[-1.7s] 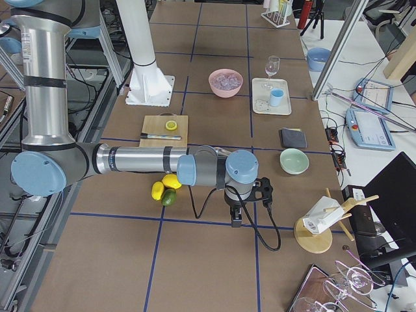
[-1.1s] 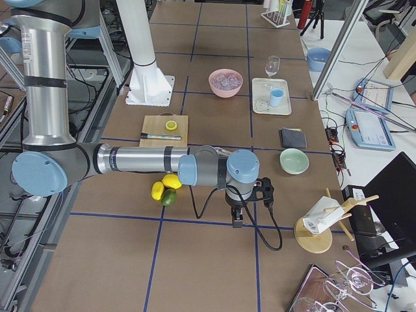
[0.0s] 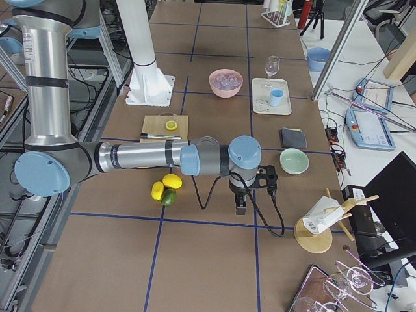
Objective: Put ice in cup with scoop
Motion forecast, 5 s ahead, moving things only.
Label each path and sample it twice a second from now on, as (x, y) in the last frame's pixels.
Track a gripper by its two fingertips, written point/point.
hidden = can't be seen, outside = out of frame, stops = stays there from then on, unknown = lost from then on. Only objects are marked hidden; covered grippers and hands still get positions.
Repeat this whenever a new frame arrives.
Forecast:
metal scoop: hidden hidden hidden (220, 157) (220, 157) (220, 157) (220, 157) (220, 157) (220, 157) (224, 149) (233, 133)
robot's left gripper: outside (244, 12)/(235, 16) (242, 27)/(230, 28) (239, 37)/(227, 38) (235, 47)/(222, 46) (230, 53)/(217, 52) (228, 56)/(215, 54) (228, 58)/(215, 56) stops
robot's right gripper: (239, 186)/(239, 209) (237, 179)/(238, 201) (240, 164)/(241, 185) (238, 148)/(237, 167) (229, 140)/(227, 157) (219, 136)/(216, 151) (207, 140)/(204, 155) (201, 148)/(198, 161) (199, 154)/(198, 161) (199, 154)/(198, 157) (207, 144)/(207, 148)

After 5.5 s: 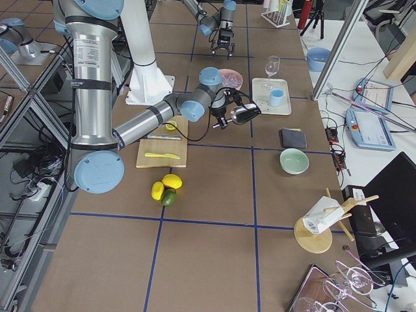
metal scoop: (242, 115) (249, 100) (244, 98) (238, 94) (232, 89) (226, 84) (229, 84) (231, 83) (234, 82) (233, 80) (230, 80)
robot's left gripper: (227, 60)/(214, 58) (226, 61)/(213, 59) (226, 61)/(213, 59) (226, 61)/(213, 59) (226, 61)/(213, 59) (225, 62)/(212, 60) (223, 65)/(210, 62) (221, 69)/(208, 66) stops
robot's right gripper: (221, 125)/(223, 128) (233, 113)/(235, 116) (231, 115)/(234, 116) (232, 104)/(236, 105) (223, 102)/(227, 103) (223, 97)/(226, 98) (222, 96)/(226, 97) (224, 92)/(228, 93) (230, 88)/(234, 88) (230, 86)/(234, 85) (227, 85)/(231, 85)

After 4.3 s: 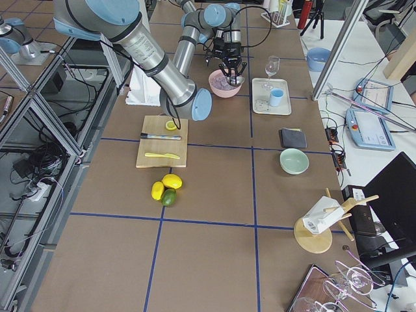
metal scoop: (235, 80) (231, 80) (228, 81) (226, 81) (226, 81) (226, 81) (226, 80) (226, 80) (225, 81) (225, 83) (225, 85)
robot's left gripper: (221, 70)/(208, 67) (221, 71)/(208, 68) (221, 71)/(208, 68) (220, 71)/(207, 68) (223, 72)/(210, 70) (226, 74)/(213, 72) (229, 75)/(216, 74) stops

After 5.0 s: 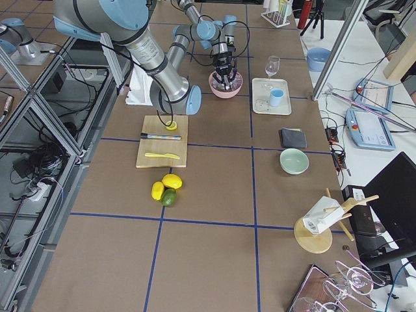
metal scoop: (225, 84) (226, 87) (227, 89) (228, 88) (230, 84) (233, 80) (243, 78) (252, 79) (256, 84) (260, 90) (263, 93)
robot's left gripper: (229, 75)/(216, 74) (230, 75)/(217, 74) (230, 75)/(217, 74) (230, 75)/(217, 74) (231, 74)/(218, 73) (232, 74)/(219, 73) (235, 69)/(222, 68) (245, 49)/(233, 50) (253, 23)/(243, 28) (255, 1)/(248, 7) outside/(247, 0)
robot's right gripper: (226, 91)/(230, 90) (226, 98)/(230, 97) (227, 104)/(230, 103) (227, 102)/(230, 102) (228, 96)/(232, 96) (230, 93)/(234, 93) (239, 88)/(242, 88) (248, 91)/(251, 91) (251, 98)/(255, 100) (251, 103)/(254, 104) (249, 104)/(252, 105)

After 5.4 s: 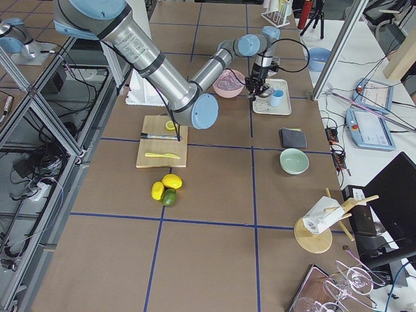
metal scoop: (264, 92) (266, 93) (268, 93) (268, 92) (267, 89) (266, 90) (264, 97) (257, 112) (245, 131) (234, 149) (229, 154)
robot's right gripper: (250, 100)/(252, 102) (252, 96)/(255, 98) (254, 98)/(257, 100) (254, 93)/(257, 95) (254, 89)/(257, 91) (253, 89)/(256, 91) (249, 97)/(252, 98) (237, 114)/(239, 116) (221, 137)/(222, 140) (210, 151)/(210, 154) (204, 152)/(204, 154)

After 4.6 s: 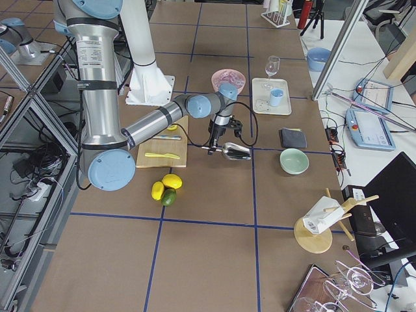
metal scoop: (233, 151) (228, 154) (224, 156) (222, 157) (223, 157) hidden hidden hidden (223, 157) stops
robot's left gripper: outside/(244, 1) outside/(244, 1) outside/(244, 1) outside/(245, 1) outside/(244, 1) outside/(241, 1) outside outside stops
robot's right gripper: (209, 151)/(209, 154) (204, 152)/(203, 155) (202, 153)/(202, 156) (203, 149)/(202, 158) (214, 140)/(213, 153) (229, 151)/(232, 168) (236, 180)/(241, 200) (238, 191)/(244, 213) (240, 199)/(244, 223) (233, 204)/(233, 230) (227, 206)/(225, 232)

